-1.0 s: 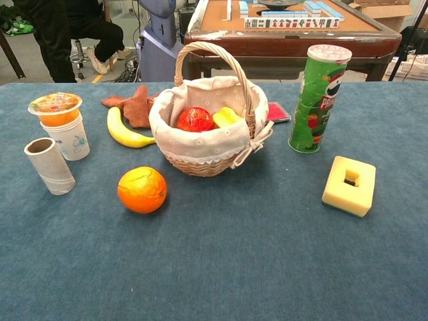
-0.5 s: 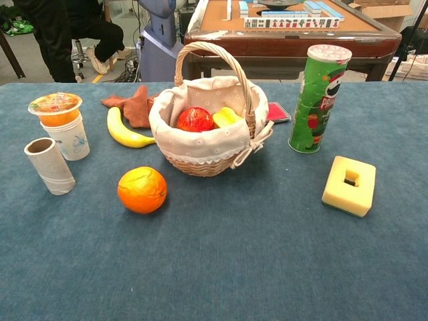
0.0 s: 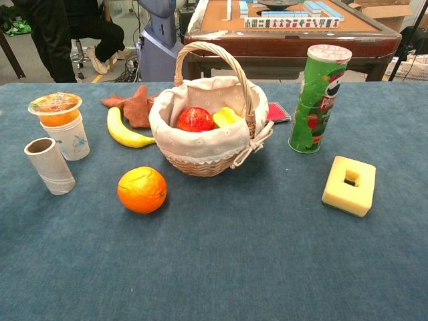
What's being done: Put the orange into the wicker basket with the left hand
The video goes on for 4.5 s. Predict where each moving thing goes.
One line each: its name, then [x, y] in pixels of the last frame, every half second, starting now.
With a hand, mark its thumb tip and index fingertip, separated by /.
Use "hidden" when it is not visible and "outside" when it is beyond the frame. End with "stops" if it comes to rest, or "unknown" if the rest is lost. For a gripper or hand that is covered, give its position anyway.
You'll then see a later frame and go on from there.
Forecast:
orange: [142, 190] [142, 190] [142, 190] [141, 188] [136, 179] [133, 141] [155, 101] [174, 102] [177, 119] [178, 119]
left robot hand: outside [40, 194]/[94, 136] [96, 207]/[149, 150] [115, 208]/[163, 158] [122, 200]/[160, 158] [124, 164]/[157, 122] [150, 123]/[177, 77] [164, 114]/[188, 60] [93, 112]/[115, 39] [14, 119]/[34, 43]

